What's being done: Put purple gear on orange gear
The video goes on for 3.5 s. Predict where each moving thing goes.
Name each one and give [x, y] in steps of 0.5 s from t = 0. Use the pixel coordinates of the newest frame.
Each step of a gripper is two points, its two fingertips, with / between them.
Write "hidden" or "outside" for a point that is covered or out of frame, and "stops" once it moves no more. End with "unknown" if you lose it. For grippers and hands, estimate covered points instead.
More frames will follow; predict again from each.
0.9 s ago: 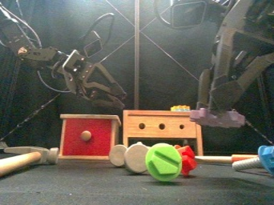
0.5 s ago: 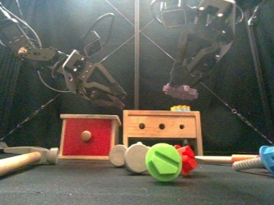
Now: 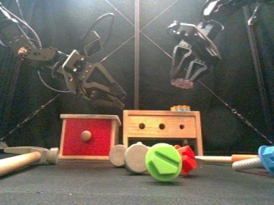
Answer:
purple gear: [182, 83] [182, 95] [180, 102] stops
right gripper: [173, 82]/[186, 83] [173, 93]/[187, 95] [171, 100]/[185, 102] [171, 101]/[184, 103] stops

